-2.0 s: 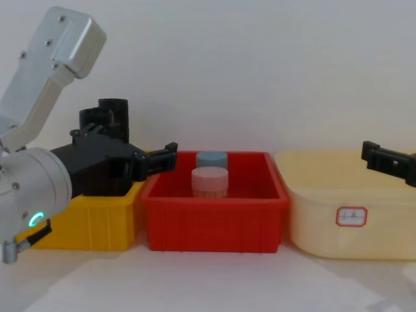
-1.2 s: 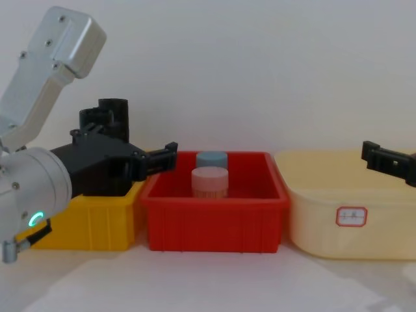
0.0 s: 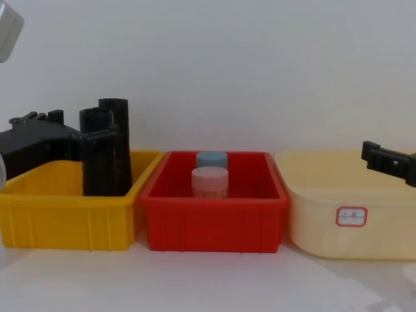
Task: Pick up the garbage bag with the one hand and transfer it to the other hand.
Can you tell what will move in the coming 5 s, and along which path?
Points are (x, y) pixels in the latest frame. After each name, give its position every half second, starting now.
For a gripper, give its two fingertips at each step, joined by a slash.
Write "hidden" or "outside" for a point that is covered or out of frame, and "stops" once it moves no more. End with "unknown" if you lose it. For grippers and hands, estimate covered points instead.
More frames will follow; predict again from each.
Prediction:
black garbage bag roll: (99, 170) (99, 170) (99, 170) (100, 170) (106, 147) (140, 108) (181, 67) (227, 45) (283, 54) (306, 65) (304, 72)
robot's left gripper: (65, 113)/(117, 129) (59, 111)/(110, 124) (68, 118)/(117, 128) (91, 119)/(122, 125) (103, 100)/(123, 104) (119, 33)/(138, 38) outside outside outside outside (296, 8)/(317, 3)
robot's right gripper: (360, 148)/outside (360, 148)/outside (360, 148)/outside (360, 148)/outside (360, 148)/outside (360, 148)/outside (360, 148)/outside (360, 148)/outside (360, 148)/outside (360, 148)/outside (351, 143)/(409, 133)

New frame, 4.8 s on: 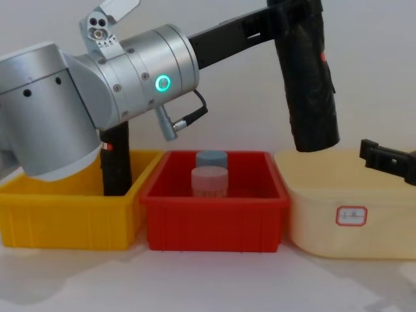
black garbage bag roll: (305, 71) (303, 74) (303, 75) (303, 75) (303, 75) (302, 76) (304, 74) (320, 67) (357, 61) (382, 154) (371, 193)
robot's left gripper: (298, 6)/(318, 1) (296, 10)/(316, 5) (295, 11)/(316, 6) (295, 11)/(315, 6) (295, 11)/(315, 6) (295, 11)/(315, 6) (295, 11)/(315, 6) (286, 14)/(328, 2) (280, 15)/(334, 1) stops
robot's right gripper: (358, 146)/outside (330, 138)/(385, 122) (303, 126)/(356, 105) (288, 120)/(339, 98) (274, 121)/(324, 99) (272, 122)/(307, 108) (277, 121)/(304, 111) (288, 113)/(315, 104) (329, 108)/(357, 102) (359, 127)/(394, 121) (360, 122)/(410, 114)

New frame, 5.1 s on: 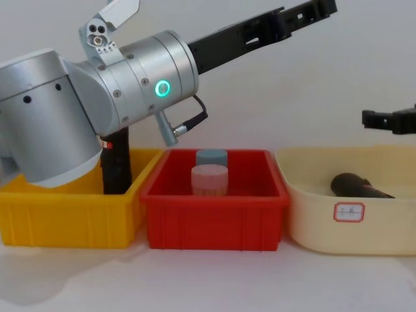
pink-lidded toothpick jar: (210, 199) (210, 199) (210, 199) (210, 199) (210, 199) (210, 199) (211, 198) (220, 173) (237, 127) (300, 94) (323, 140)
robot's left gripper: (280, 15)/(334, 1) (257, 13)/(310, 1) (191, 5)/outside outside outside outside outside stops
robot's right gripper: (360, 116)/(410, 108) (338, 95)/(387, 87) (275, 112)/(322, 102) (225, 133)/(271, 121) (198, 151)/(242, 135) (187, 170)/(228, 153) (184, 180)/(220, 163) (194, 168)/(221, 155) (213, 107)/(242, 97) (276, 72)/(307, 63) (301, 118)/(330, 109)

